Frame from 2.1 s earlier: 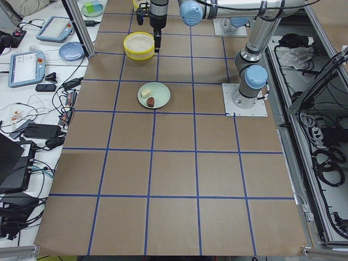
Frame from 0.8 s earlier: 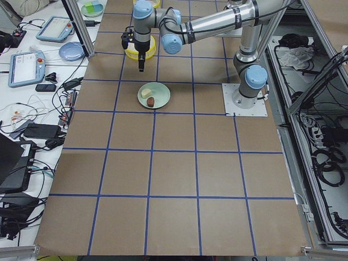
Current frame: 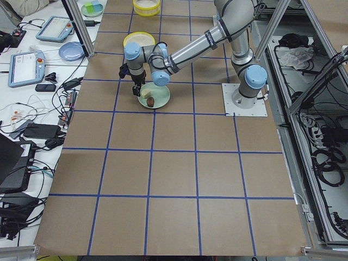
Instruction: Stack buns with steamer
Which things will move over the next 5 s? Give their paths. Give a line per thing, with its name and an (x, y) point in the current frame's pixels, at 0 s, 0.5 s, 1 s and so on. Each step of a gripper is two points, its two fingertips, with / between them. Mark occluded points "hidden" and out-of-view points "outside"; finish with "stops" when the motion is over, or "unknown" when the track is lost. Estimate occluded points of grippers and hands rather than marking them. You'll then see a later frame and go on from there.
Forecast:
cream bun: (146, 94) (147, 92) (149, 93) (150, 94) (150, 94) (149, 93) (147, 92) (146, 91) (139, 68) (135, 49) hidden
robot's left gripper: (140, 96)/(144, 85) (141, 98)/(144, 88) (144, 95)/(144, 92) (142, 91)/(142, 91) (146, 95)/(147, 87) (151, 100)/(151, 89) (151, 98)/(151, 93) (148, 91)/(148, 90) (138, 65)/(138, 63) (136, 45)/(136, 43) (142, 46)/(142, 45)

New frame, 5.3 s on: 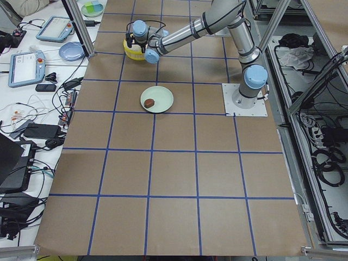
brown bun: (149, 103) (149, 103) (149, 103) (149, 103) (149, 103) (148, 101) (146, 99) (144, 96) (141, 87) (136, 68) (135, 56)
yellow steamer tier: hidden hidden hidden (140, 7) (138, 22) (137, 30) (138, 33) (139, 36) stops
robot's left gripper: (144, 50)/(143, 45) (143, 48)/(140, 36) (140, 45)/(136, 32) (134, 68)/(131, 55) (142, 93)/(142, 81) (147, 105)/(148, 94) (149, 108)/(149, 100) (147, 104)/(147, 101) (139, 90)/(138, 88) (136, 70)/(136, 69) (135, 58)/(134, 56)
robot's right gripper: outside outside outside outside (144, 12)/(144, 12) (143, 25)/(144, 24) (144, 27)/(145, 27) stops

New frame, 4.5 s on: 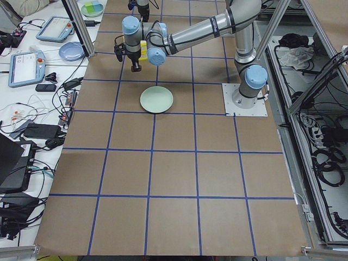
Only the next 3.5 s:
brown bun: (136, 69) (135, 56) (135, 47) (135, 40) (137, 37) (140, 36) (139, 37) (137, 37)
robot's left gripper: (136, 71)/(136, 69) (135, 58)/(134, 56) (134, 48)/(134, 47) (133, 43)/(133, 41) (138, 34)/(137, 32) (141, 36)/(139, 32) (141, 38)/(137, 26) (135, 46)/(132, 33)
robot's right gripper: (146, 29)/(147, 28) (146, 28)/(146, 27) (143, 26)/(145, 24) (142, 13)/(146, 6) outside outside outside outside

